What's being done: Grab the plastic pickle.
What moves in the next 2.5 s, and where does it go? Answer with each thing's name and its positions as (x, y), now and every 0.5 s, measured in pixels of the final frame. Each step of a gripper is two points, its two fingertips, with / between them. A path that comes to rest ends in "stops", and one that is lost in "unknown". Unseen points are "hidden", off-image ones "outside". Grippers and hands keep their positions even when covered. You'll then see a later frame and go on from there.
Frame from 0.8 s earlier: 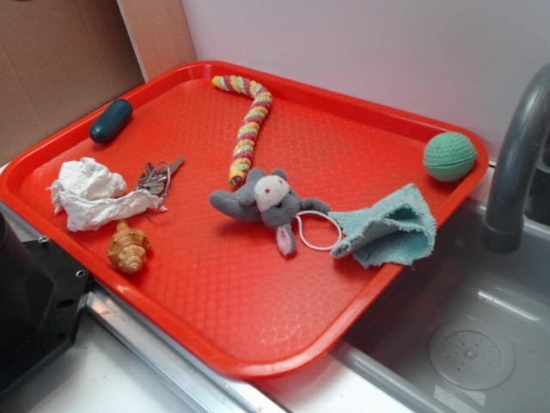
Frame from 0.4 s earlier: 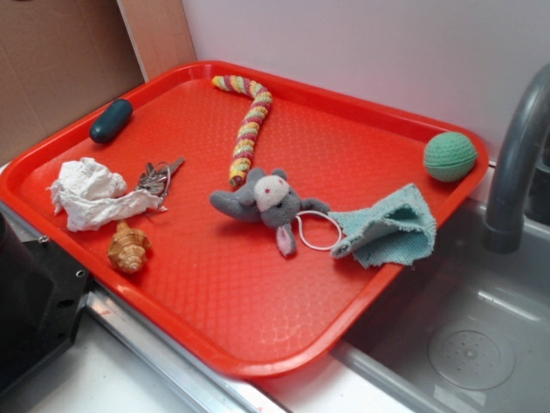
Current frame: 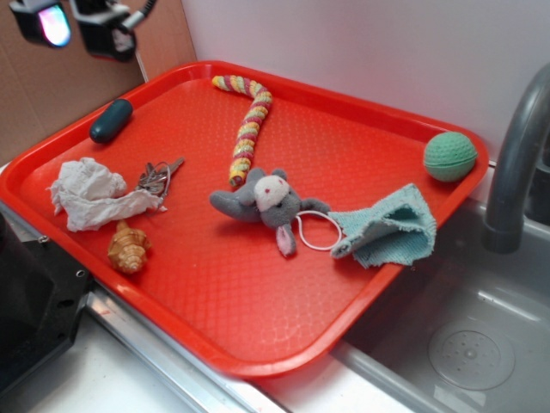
robot's right gripper: (59, 45)/(114, 55) (65, 87)/(114, 91) (76, 128)/(123, 136) (93, 130)/(141, 135) (51, 157)/(82, 162) (26, 87)/(57, 93)

